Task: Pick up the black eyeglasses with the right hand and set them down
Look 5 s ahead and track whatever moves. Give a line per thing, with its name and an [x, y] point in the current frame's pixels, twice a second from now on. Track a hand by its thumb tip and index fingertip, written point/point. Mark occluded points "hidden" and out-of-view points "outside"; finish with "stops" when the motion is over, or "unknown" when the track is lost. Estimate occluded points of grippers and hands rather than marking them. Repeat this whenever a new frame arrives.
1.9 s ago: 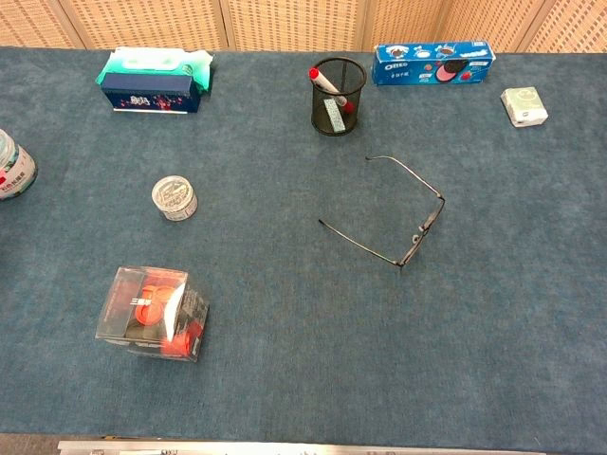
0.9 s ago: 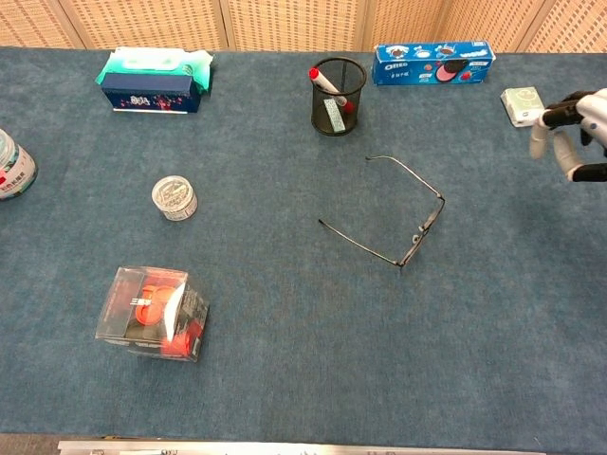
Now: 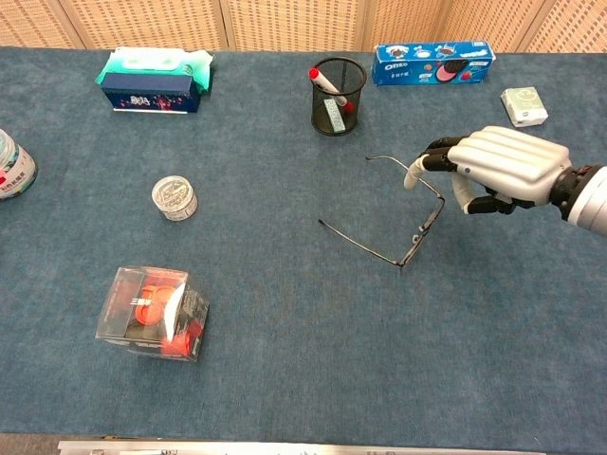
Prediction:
black eyeglasses: [402, 218] [402, 218] [402, 218] [406, 223] [425, 231] [441, 237] [446, 238] stops
right robot hand: [458, 176]/[408, 186] [436, 194]/[394, 208] [430, 209]/[389, 223] [438, 213]/[398, 230] [451, 219]/[414, 238] [457, 222]/[423, 243] [457, 227]/[424, 248] [455, 235]/[423, 256] [466, 206]/[427, 226] [437, 177]/[401, 187] [398, 171]/[366, 169]

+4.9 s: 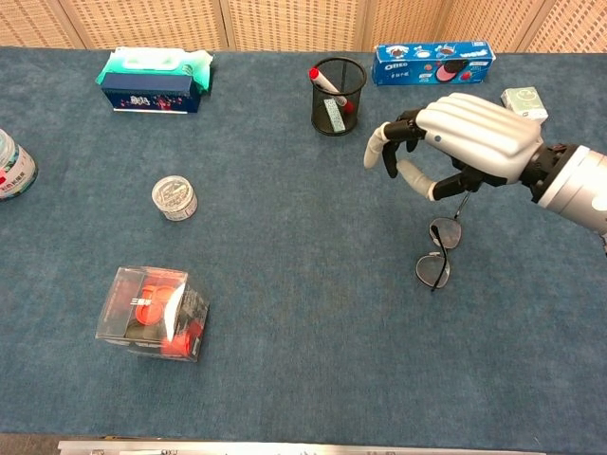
right robot hand: [400, 164]/[369, 165] [384, 215]/[350, 192] [396, 239]/[359, 212] [407, 253]/[369, 227] [420, 250]/[385, 226] [434, 245]/[403, 222] [447, 239]/[417, 217] [445, 233]/[419, 212] [441, 230]/[416, 211] [440, 233]/[416, 215] [440, 235]/[416, 218]

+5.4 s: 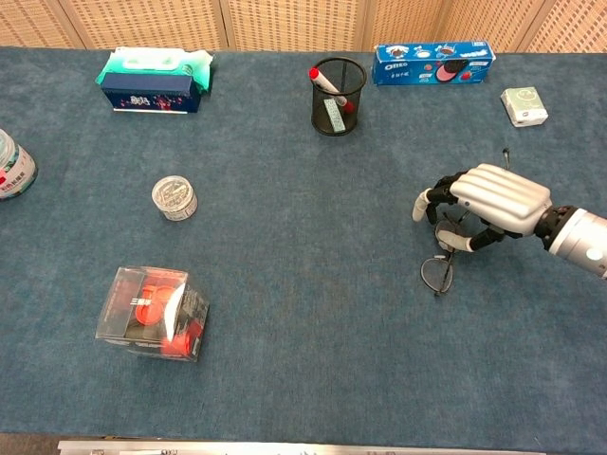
black eyeglasses: [456, 239] [452, 234] [452, 234] [452, 234] [452, 234] [450, 235] [447, 238] [443, 242] [440, 246] stops
right robot hand: [440, 235]/[416, 218] [441, 189]/[416, 169] [463, 137]/[439, 113] [512, 117]/[490, 95] [508, 131]/[488, 107] [490, 148]/[470, 120] [465, 167]/[444, 138] [441, 190]/[419, 163] [429, 209]/[407, 184] [430, 216]/[408, 191] [438, 213]/[416, 187]

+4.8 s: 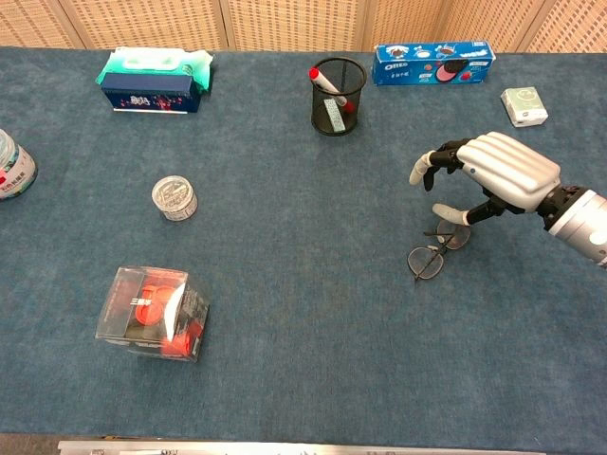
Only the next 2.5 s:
right robot hand: [435, 209]/[414, 182] [443, 221]/[419, 194] [440, 238]/[415, 213] [434, 247]/[413, 224] [448, 224]/[426, 197] [536, 171]/[520, 138]

